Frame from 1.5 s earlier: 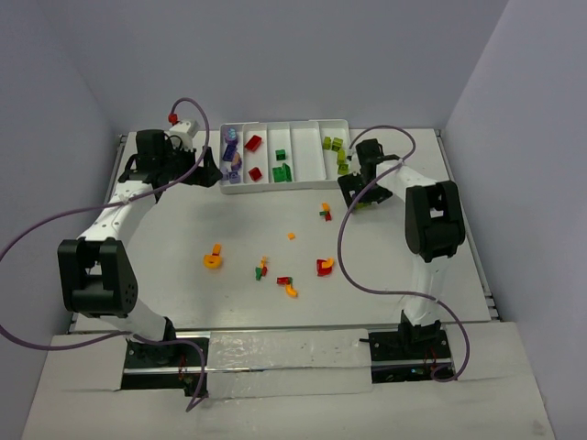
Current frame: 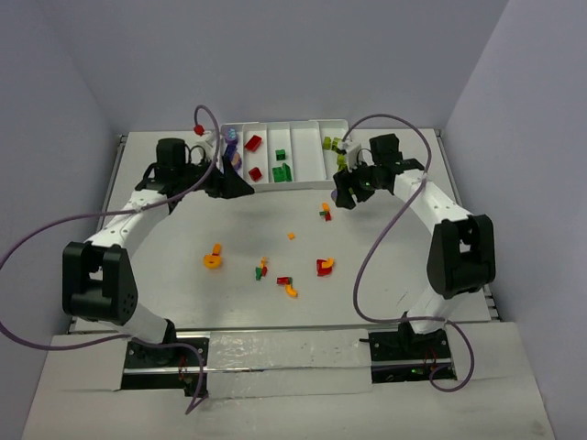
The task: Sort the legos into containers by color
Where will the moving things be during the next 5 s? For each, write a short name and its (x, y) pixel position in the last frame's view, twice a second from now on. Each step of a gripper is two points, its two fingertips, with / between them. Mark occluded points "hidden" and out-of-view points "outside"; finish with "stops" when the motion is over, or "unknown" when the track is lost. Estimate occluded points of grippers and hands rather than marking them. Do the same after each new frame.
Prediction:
purple rounded lego: (337, 195) (319, 204) (300, 214) (292, 208) (286, 198) (280, 188) (240, 144) (235, 146) (230, 148) (229, 152) (228, 153)
lime green lego: hidden hidden hidden hidden hidden (300, 214) (312, 222) hidden hidden hidden hidden
robot's left gripper: (241, 188)/(254, 189) (276, 207)/(286, 204) (288, 207)/(296, 205) (297, 208)/(302, 207) (297, 207)/(301, 205) (284, 189)/(288, 188) (232, 139)/(240, 138) (223, 138)/(231, 138) (222, 142)/(230, 142) (213, 142)/(235, 143) (208, 122)/(232, 123)
robot's right gripper: (336, 204)/(350, 193) (303, 222)/(311, 204) (300, 226)/(309, 208) (300, 227)/(309, 208) (301, 225)/(310, 206) (295, 214)/(304, 194) (312, 226)/(321, 208) (315, 225)/(326, 207) (316, 222)/(328, 205) (319, 205)/(333, 190) (325, 156)/(342, 148)

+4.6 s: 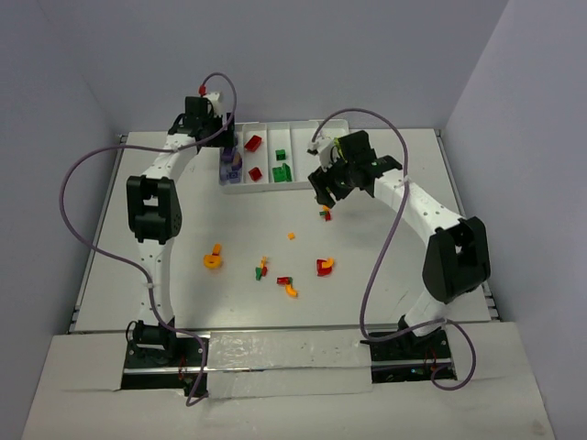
robot's left gripper: (213, 141)/(235, 141) (208, 121)/(232, 122) (210, 122)/(235, 122) (210, 124)/(235, 123) (206, 144)/(231, 145) (202, 208)/(221, 218) (209, 222)/(224, 233) (211, 223)/(226, 233) stops
robot's right gripper: (319, 200)/(333, 186) (325, 156)/(342, 149) (324, 157)/(341, 150) (323, 162)/(345, 152) (327, 167)/(350, 156) (333, 204)/(352, 192) (333, 262)/(335, 245) (332, 273)/(325, 258) stops

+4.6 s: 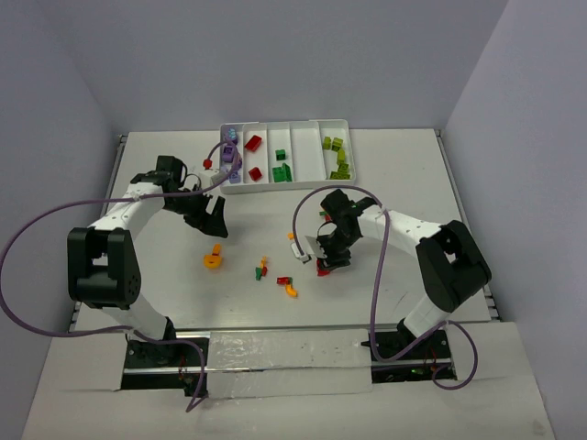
large red lego: (323, 268) (323, 268) (322, 267) (319, 266) (317, 265) (298, 237) (293, 230) stops
robot's left gripper: (213, 225)/(228, 235) (213, 225)/(228, 235) (213, 224)/(228, 233) (213, 224)/(228, 233) (216, 221)/(231, 229) (247, 218)/(260, 219) (274, 226)/(286, 223) (285, 227)/(293, 224) stops
robot's right gripper: (328, 271)/(321, 258) (327, 269)/(321, 258) (327, 267)/(322, 257) (325, 266)/(321, 257) (321, 265)/(318, 257) (301, 238)/(303, 230) (297, 231)/(301, 224) stops

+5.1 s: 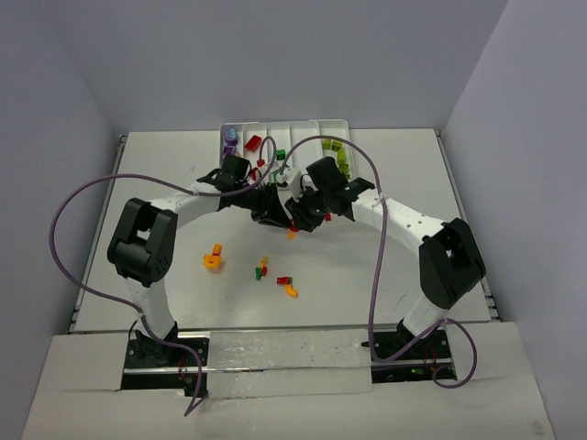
large red lego: (293, 225) (292, 220) (280, 205) (267, 189) (248, 166) (242, 155) (245, 138) (247, 136) (249, 135) (254, 134) (255, 133)
robot's left gripper: (287, 225)/(290, 224) (286, 221)/(288, 219) (275, 218)/(278, 217) (265, 207)/(269, 206) (241, 165)/(245, 165) (239, 161)/(243, 160) (242, 139)/(247, 139) (245, 136)/(249, 137) (244, 133)/(248, 134) (236, 131)/(252, 135) (234, 134)/(250, 139)
robot's right gripper: (296, 227)/(300, 219) (295, 221)/(299, 213) (292, 213)/(296, 206) (299, 204)/(304, 197) (302, 162)/(308, 157) (298, 155)/(313, 146) (300, 165)/(321, 153) (306, 154)/(330, 141) (308, 157)/(331, 145) (308, 157)/(332, 145) (312, 171)/(335, 159)

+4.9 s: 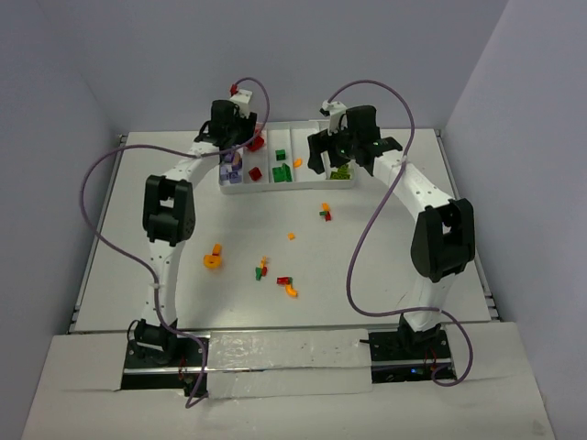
large round orange lego: (212, 261) (212, 261) (212, 261) (212, 261) (212, 261) (214, 260) (216, 258) (218, 255) (219, 234) (241, 162) (280, 140)
red and orange lego stack: (216, 251) (216, 251) (216, 251) (216, 251) (216, 251) (217, 250) (217, 249) (231, 261) stops
robot's left gripper: (239, 129)/(254, 134) (210, 202)/(223, 212) (193, 254)/(204, 271) (193, 256)/(200, 278) (202, 257)/(207, 277) (207, 251)/(210, 267) (211, 253)/(212, 262) (214, 253)/(214, 253) (215, 238)/(215, 238) (234, 186)/(234, 186) (277, 133)/(277, 133)
robot's right gripper: (309, 164)/(333, 153) (316, 180)/(338, 168) (317, 191)/(339, 179) (317, 192)/(340, 180) (318, 193)/(341, 181) (319, 195)/(341, 183) (319, 196)/(341, 184) (319, 197)/(342, 185) (318, 199)/(338, 188) (317, 200)/(338, 188) (329, 188)/(353, 179)

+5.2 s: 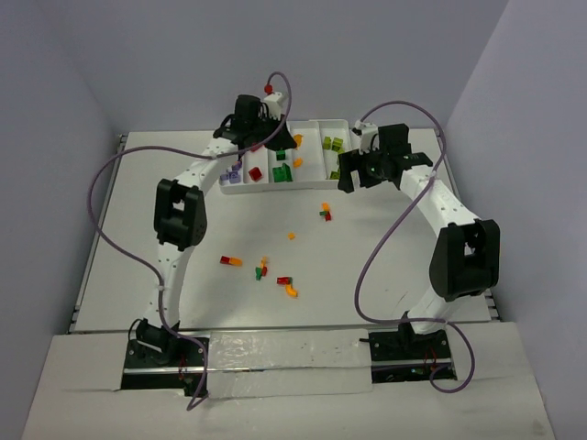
large round orange lego: (295, 141) (300, 154) (308, 169) (316, 172) (316, 172) (316, 172) (316, 172) (316, 172) (316, 172) hidden hidden
red and orange lego stack: (231, 261) (231, 261) (231, 261) (231, 261) (231, 261) (231, 261) (231, 261) (232, 260) (241, 244) (255, 214) (270, 185)
robot's left gripper: (295, 144)/(295, 144) (300, 158)/(300, 158) (302, 165)/(309, 166) (269, 161)/(277, 166) (225, 235)/(229, 245) (232, 249)/(235, 260) (236, 255)/(239, 266) (236, 260)/(237, 264) (248, 236)/(250, 238) (271, 190)/(272, 191) (273, 176)/(273, 176)
robot's right gripper: (338, 186)/(363, 178) (342, 193)/(366, 184) (342, 199)/(365, 190) (340, 200)/(363, 191) (336, 201)/(358, 191) (336, 201)/(359, 191) (337, 201)/(360, 191) (337, 201)/(360, 191) (333, 202)/(355, 192) (294, 194)/(305, 182) (278, 196)/(284, 187)

